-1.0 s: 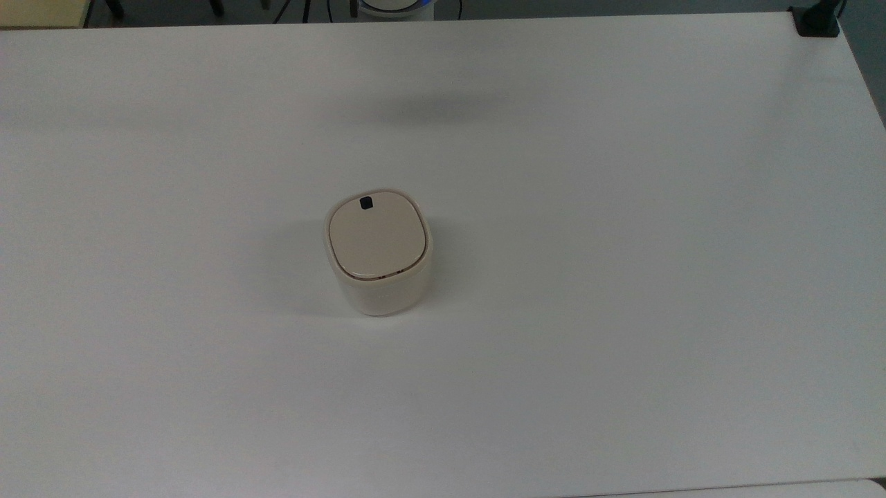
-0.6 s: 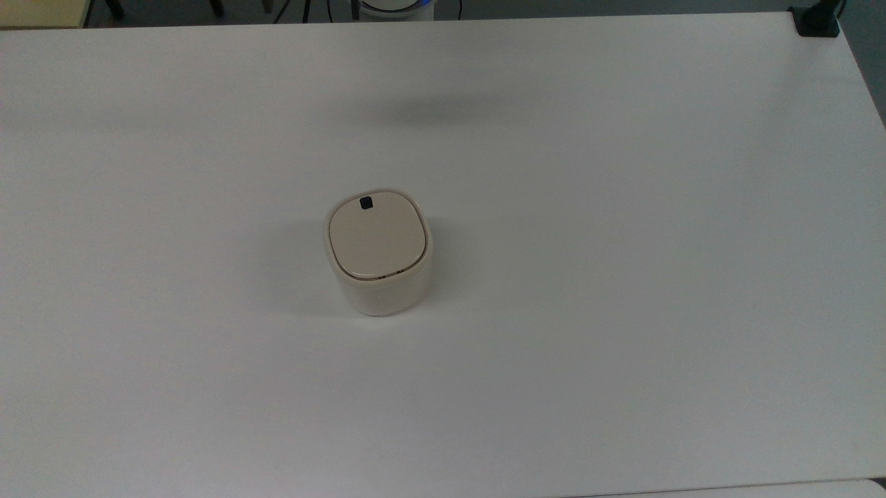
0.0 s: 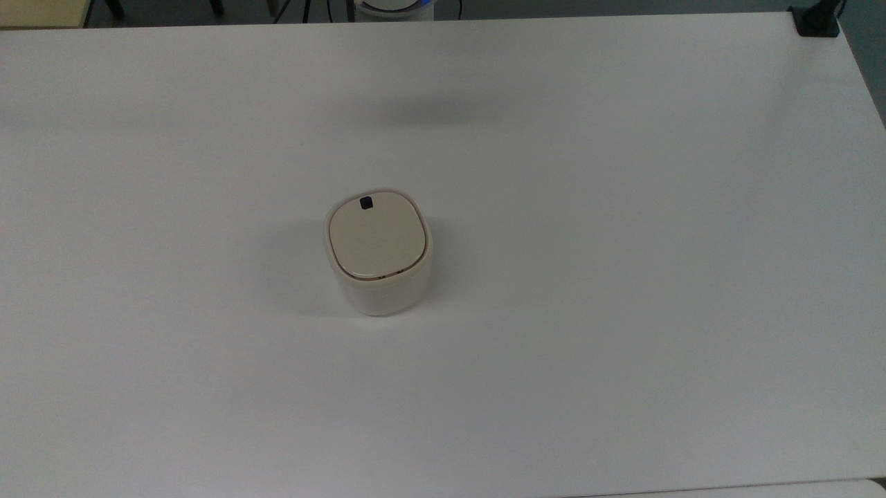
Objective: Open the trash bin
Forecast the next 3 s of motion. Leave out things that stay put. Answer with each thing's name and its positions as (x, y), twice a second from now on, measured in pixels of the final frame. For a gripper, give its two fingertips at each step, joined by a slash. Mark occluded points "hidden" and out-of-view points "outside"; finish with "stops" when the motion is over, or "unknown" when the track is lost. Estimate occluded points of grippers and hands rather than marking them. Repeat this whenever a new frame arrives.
black robot gripper: (275, 17)/(352, 21) (313, 47)/(325, 47) (330, 122)/(339, 122) (371, 196)/(378, 196) (377, 222)/(384, 222) (366, 203)/(376, 203) (336, 138)/(350, 138)

